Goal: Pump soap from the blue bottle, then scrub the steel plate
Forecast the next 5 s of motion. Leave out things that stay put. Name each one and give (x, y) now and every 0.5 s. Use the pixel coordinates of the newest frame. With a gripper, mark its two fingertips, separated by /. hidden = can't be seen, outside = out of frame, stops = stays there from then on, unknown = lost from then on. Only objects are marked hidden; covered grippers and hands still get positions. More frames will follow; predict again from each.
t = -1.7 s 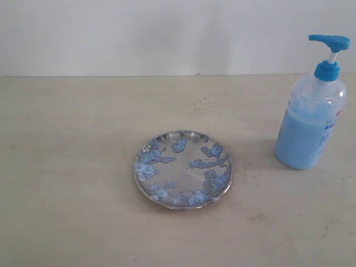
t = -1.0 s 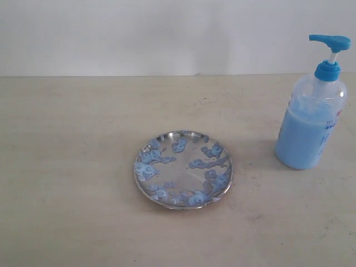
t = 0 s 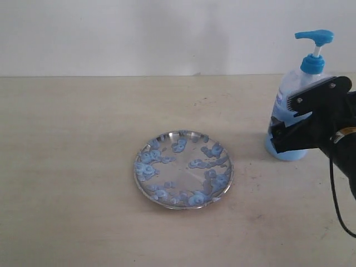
blue soap pump bottle: (297, 107) (292, 103) (284, 100) (265, 100) (263, 101) (259, 101) (256, 102) stops
robot's left gripper: outside outside outside outside outside outside outside outside (235, 18)/(237, 19) (235, 27)/(238, 28) (239, 13)/(242, 14)
robot's right gripper: (275, 119)/(329, 95) (262, 114)/(311, 96) (262, 111)/(302, 98) (244, 120)/(278, 103) (241, 122)/(273, 103) (238, 123)/(270, 103) (234, 125)/(265, 104) stops

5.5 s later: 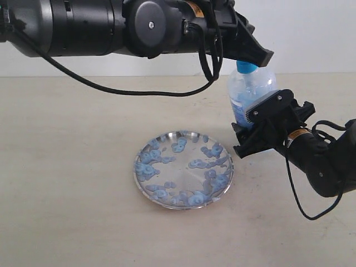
robot's left gripper: (250, 34)/(252, 35) (251, 35)/(253, 36) (261, 45)/(263, 47) (262, 3)/(264, 4) outside outside outside outside (80, 70)/(83, 70) (200, 169)/(202, 169) (173, 136)/(174, 137)
robot's right gripper: (234, 126)/(265, 105) (235, 126)/(266, 106) (236, 126)/(268, 107) (234, 126)/(266, 108) (233, 126)/(265, 113) (230, 123)/(273, 107) outside outside outside outside outside

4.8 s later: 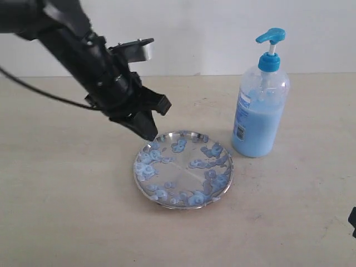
robot's left gripper: (155, 134)/(157, 134) (155, 123)/(157, 124) (151, 148)/(152, 149) (192, 133)/(193, 134) (163, 122)/(164, 123) (88, 18)/(91, 20) (24, 148)/(26, 150) outside outside outside outside

